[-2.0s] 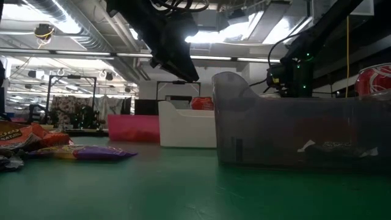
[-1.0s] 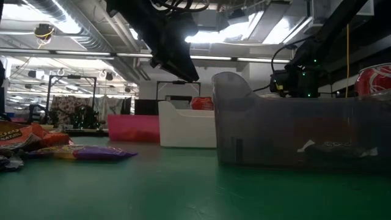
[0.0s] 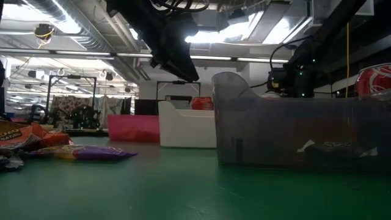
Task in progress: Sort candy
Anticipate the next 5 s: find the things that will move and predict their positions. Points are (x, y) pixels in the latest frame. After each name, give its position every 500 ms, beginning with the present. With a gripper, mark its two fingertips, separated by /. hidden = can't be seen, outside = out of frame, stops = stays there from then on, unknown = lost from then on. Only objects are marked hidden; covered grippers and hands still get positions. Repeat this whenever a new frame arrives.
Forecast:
blue lollipop: hidden hidden hidden (298, 75) (307, 82) (309, 81) hidden hidden hidden hidden hidden
robot's right gripper: (291, 143)/(290, 142) (293, 126)/(293, 126) (294, 87)/(293, 88) (305, 78)/(303, 80) (320, 87)/(318, 89) (321, 86)/(318, 89) (309, 92)/(305, 95) (293, 94)/(293, 95) (294, 121)/(292, 122) (289, 137)/(286, 137) (286, 138)/(284, 138)

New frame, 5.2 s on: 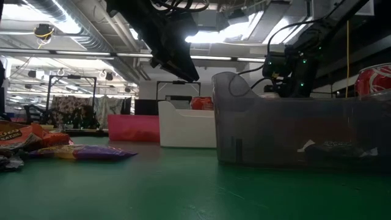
red wrapped candy: hidden hidden hidden hidden hidden hidden hidden hidden (291, 55) (312, 10) hidden
robot's right gripper: (287, 138)/(285, 138) (291, 135)/(288, 136) (288, 139)/(286, 140) (285, 140)/(284, 141) (286, 147)/(285, 147) (286, 141)/(286, 141) (293, 120)/(293, 120) (301, 91)/(301, 91) (295, 57)/(295, 57) (339, 13)/(339, 13) outside

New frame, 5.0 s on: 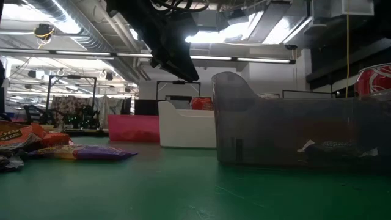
robot's left gripper: (193, 81)/(197, 80) (193, 81)/(197, 80) (193, 81)/(197, 80) (193, 81)/(197, 80) (189, 61)/(191, 57) (160, 68)/(161, 64) (159, 72)/(160, 68) stops
robot's right gripper: outside outside outside outside outside (308, 74)/(307, 76) (292, 94)/(294, 93) (291, 115)/(292, 113) (297, 126)/(298, 124) (298, 129)/(300, 128) (298, 134)/(300, 134)

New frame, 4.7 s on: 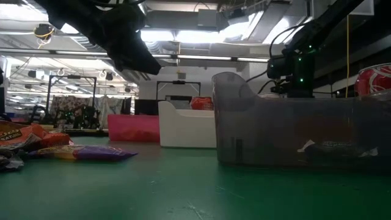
small dark lollipop: hidden hidden hidden hidden hidden (299, 78) (313, 84) (310, 92) hidden hidden hidden
robot's right gripper: (298, 128)/(299, 128) (301, 141)/(303, 140) (305, 146)/(306, 145) (304, 140)/(304, 140) (311, 103)/(311, 104) (298, 78)/(297, 81) (319, 86)/(316, 89) (317, 99)/(314, 101) (326, 98)/(316, 102) (300, 89)/(296, 92) (315, 126)/(316, 127)

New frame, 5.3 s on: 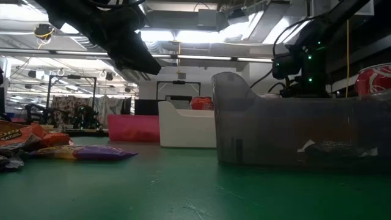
orange candy packet: hidden hidden hidden hidden hidden hidden (296, 98) (265, 84) (227, 59) hidden hidden
robot's left gripper: (159, 72)/(160, 69) (159, 72)/(160, 69) (159, 72)/(160, 69) (159, 72)/(160, 69) (159, 72)/(160, 69) (159, 72)/(160, 69) (159, 72)/(160, 69) (159, 72)/(160, 69) (159, 72)/(160, 69) (158, 72)/(160, 69) (133, 83)/(125, 70)
robot's right gripper: (313, 131)/(317, 130) (330, 133)/(331, 130) (324, 144)/(325, 141) (325, 147)/(324, 145) (325, 147)/(325, 146) (322, 140)/(321, 139) (298, 106)/(299, 107) (264, 85)/(264, 86) (220, 56)/(220, 58) (213, 46)/(212, 49) (213, 45)/(213, 53)

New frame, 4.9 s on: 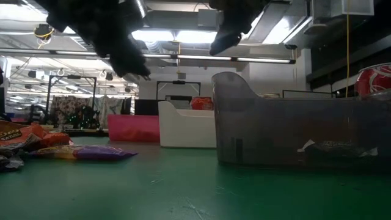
gold wrapped candy: hidden hidden hidden hidden hidden hidden (162, 62) (173, 43) (174, 39) stops
robot's left gripper: (148, 74)/(143, 62) (84, 108)/(64, 101) (63, 122)/(35, 119) (67, 136)/(38, 136) (65, 149)/(44, 150) (95, 127)/(86, 128) (161, 65)/(161, 64) (171, 50)/(174, 48) (174, 44)/(176, 41) stops
robot's right gripper: (213, 45)/(212, 52) (213, 44)/(213, 53) (213, 44)/(213, 53) (213, 44)/(213, 53) (213, 44)/(213, 52) (212, 43)/(213, 52) (196, 20)/(198, 35) (186, 8)/(190, 25) (173, 23)/(180, 39) (168, 28)/(174, 42) (170, 33)/(172, 38)

